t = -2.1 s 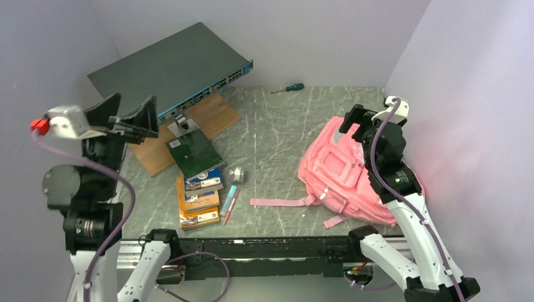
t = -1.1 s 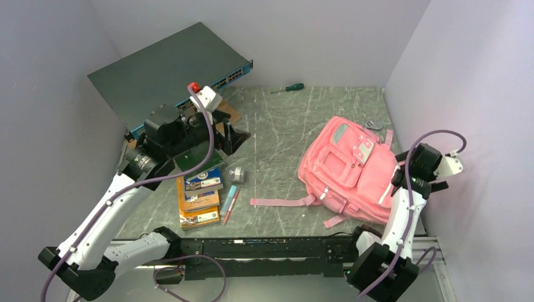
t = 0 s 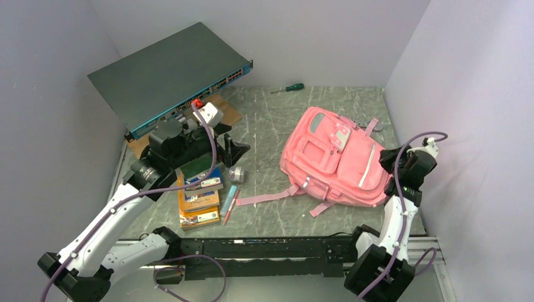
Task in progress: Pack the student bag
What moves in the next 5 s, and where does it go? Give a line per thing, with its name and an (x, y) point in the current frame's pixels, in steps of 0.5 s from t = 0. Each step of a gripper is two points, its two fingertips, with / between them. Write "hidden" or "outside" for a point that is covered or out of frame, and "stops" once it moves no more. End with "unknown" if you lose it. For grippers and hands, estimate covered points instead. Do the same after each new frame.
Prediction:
pink backpack: (336, 159) (336, 159) (336, 159) (336, 159) (336, 159) (329, 151) (322, 145) (316, 145) (319, 143) (326, 146) (328, 149)
robot's left gripper: (232, 128)/(250, 146) (238, 132)/(255, 149) (241, 134)/(257, 152) (240, 136)/(257, 153) (240, 138)/(257, 155) (241, 138)/(258, 155) (246, 141)/(262, 157) (282, 182)/(297, 188) (287, 155)/(303, 156) (273, 146)/(290, 147) (269, 139)/(288, 143)
robot's right gripper: (383, 151)/(383, 151) (381, 133)/(391, 143) (392, 163)/(401, 181) (394, 173)/(401, 187) (389, 172)/(395, 183) (381, 168)/(382, 168) (368, 143)/(369, 143) (362, 157)/(363, 157) (348, 171)/(348, 171) (299, 188)/(302, 189) (294, 181)/(304, 181)

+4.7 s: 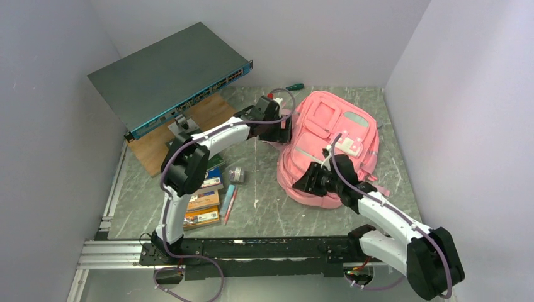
pink backpack: (328, 148) (328, 149) (328, 149) (325, 148) (322, 147) (321, 147) (317, 152) (318, 153) (322, 158) stops
robot's left gripper: (275, 141)/(292, 143) (270, 135)/(289, 139) (296, 169)/(311, 178) (285, 175)/(301, 182) (280, 175)/(292, 178) (280, 176)/(292, 179) (274, 178)/(286, 180) (275, 177)/(287, 180) (274, 176)/(291, 180) (285, 183)/(301, 193) (291, 189)/(305, 196)
robot's right gripper: (293, 186)/(300, 188) (306, 173)/(320, 174) (355, 170)/(364, 178) (330, 178)/(335, 182) (322, 182)/(327, 184) (322, 184)/(323, 184) (307, 190)/(307, 190) (303, 198)/(303, 197) (294, 191)/(298, 191) (316, 178)/(326, 183) (312, 183)/(320, 189)

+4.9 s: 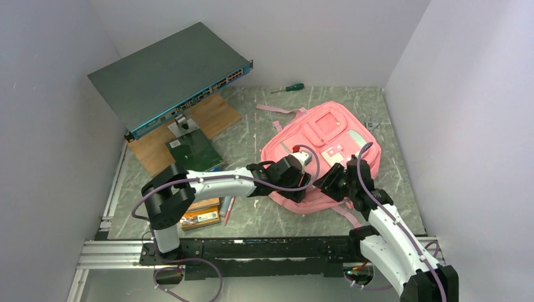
pink backpack: (322, 158) (320, 158) (318, 159) (320, 158) (323, 157) (325, 156) (334, 153) stops
robot's left gripper: (291, 189)/(304, 197) (294, 191)/(300, 193) (287, 190)/(288, 190) (294, 194)/(294, 194) (298, 196)/(298, 196) (295, 187)/(295, 187) (272, 168)/(272, 168) (277, 173)/(291, 181) (291, 161)/(302, 173) (297, 169)/(302, 174) (286, 155)/(286, 155)
robot's right gripper: (314, 183)/(322, 189) (311, 183)/(318, 189) (316, 179)/(322, 184) (307, 181)/(317, 190) (305, 184)/(310, 191) (313, 184)/(314, 185) (328, 182)/(328, 182) (332, 179)/(333, 180) stops

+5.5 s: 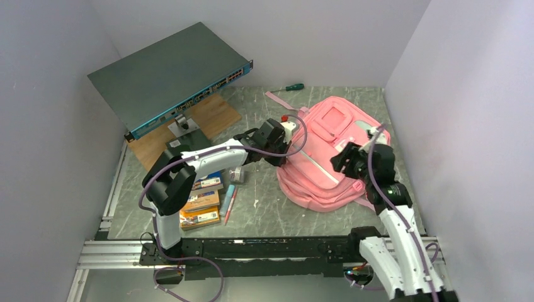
robot's left gripper: (285, 162)/(285, 162) (284, 163)/(284, 163) (283, 165)/(283, 165) (281, 161)/(281, 161) (280, 147)/(280, 147) (264, 136)/(276, 142) (232, 160)/(253, 165) (229, 195)/(242, 197) (225, 192)/(233, 195) (228, 192)/(235, 194) (232, 193)/(236, 194)
robot's right gripper: (332, 159)/(345, 163) (302, 174)/(315, 169) (297, 176)/(310, 168) (303, 170)/(303, 169) stops

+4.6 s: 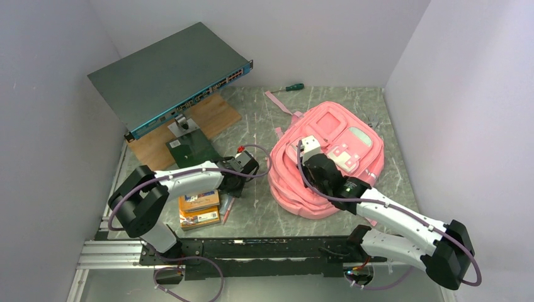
pink backpack: (325, 159) (325, 159) (325, 159) (325, 160) (324, 163) (323, 165) (323, 168) stops
light blue highlighter: (227, 199) (232, 202) (235, 204) (239, 201) (261, 183) (283, 175) (297, 172) (302, 173) (306, 180) stops
thin orange pen: (229, 206) (235, 209) stops
robot's left gripper: (229, 192)/(235, 194) (235, 194)/(239, 196) (235, 197)/(243, 200) (235, 196)/(240, 198) (261, 166)/(266, 166) (284, 167)/(287, 164) (297, 163)/(300, 160) (287, 172)/(303, 157) (274, 176)/(292, 165) (240, 197)/(261, 200) (231, 205)/(247, 211)

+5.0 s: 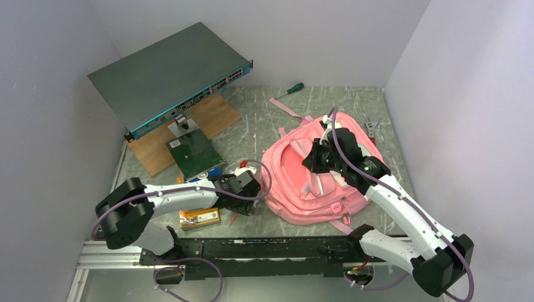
thin orange pen: (239, 209) (245, 209) (259, 199) (279, 188) (294, 181) (302, 176) hidden hidden hidden hidden hidden
robot's left gripper: (232, 205)/(246, 210) (240, 207)/(241, 207) (262, 188)/(262, 188) (286, 180)/(287, 180) (292, 167)/(293, 167) (297, 163)/(301, 161) (284, 166)/(299, 161) (251, 167)/(270, 166) (221, 174)/(245, 176) (225, 173)/(245, 176) (230, 172)/(243, 174)

